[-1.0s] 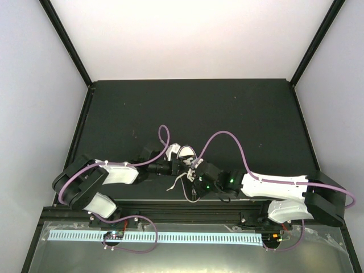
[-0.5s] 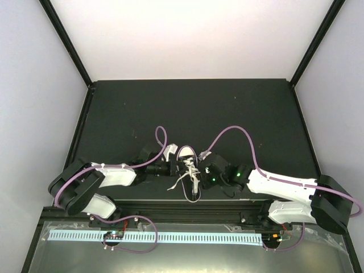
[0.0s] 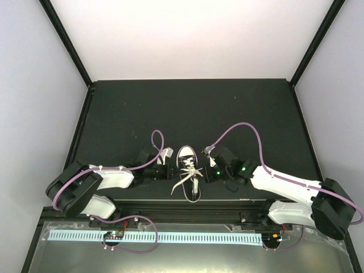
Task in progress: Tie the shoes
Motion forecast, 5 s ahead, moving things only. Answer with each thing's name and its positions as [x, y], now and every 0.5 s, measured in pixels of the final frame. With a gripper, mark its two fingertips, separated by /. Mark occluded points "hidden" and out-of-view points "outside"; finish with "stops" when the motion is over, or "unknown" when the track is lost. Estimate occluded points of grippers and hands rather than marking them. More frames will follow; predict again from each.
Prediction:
left gripper: [180, 170]/[180, 172] [179, 171]/[179, 173] [185, 170]/[183, 173] [187, 169]/[184, 174] [195, 172]/[192, 175] [198, 173]/[196, 175] [196, 170]/[192, 174] [196, 168]/[191, 175] [185, 169]/[184, 175] [188, 167]/[188, 172] [189, 167]/[189, 172]
right gripper: [201, 172]/[202, 175] [197, 170]/[198, 173] [191, 165]/[192, 169] [198, 158]/[199, 164] [202, 168]/[202, 173] [200, 172]/[201, 175] [201, 170]/[202, 172] [208, 174]/[208, 176] [204, 164]/[205, 170] [193, 161]/[195, 167] [191, 162]/[193, 167]

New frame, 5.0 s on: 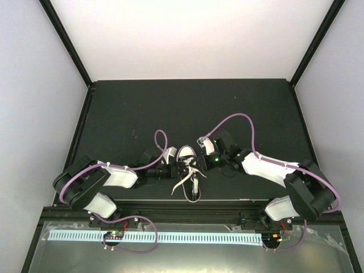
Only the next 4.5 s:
left gripper: [189, 167]/[189, 172] [189, 167]/[189, 170] [185, 166]/[185, 168] [177, 167]/[177, 169] [172, 168]/[172, 170] [169, 168]/[169, 170] [168, 165]/[168, 168] [163, 148]/[164, 157] [122, 128]/[126, 139] [122, 128]/[125, 142]
right gripper: [191, 162]/[193, 167] [192, 162]/[193, 165] [197, 156]/[198, 159] [206, 159]/[206, 161] [211, 163]/[211, 165] [211, 163]/[211, 165] [210, 160]/[210, 164] [211, 144]/[211, 151] [251, 120]/[248, 133] [260, 126]/[253, 139]

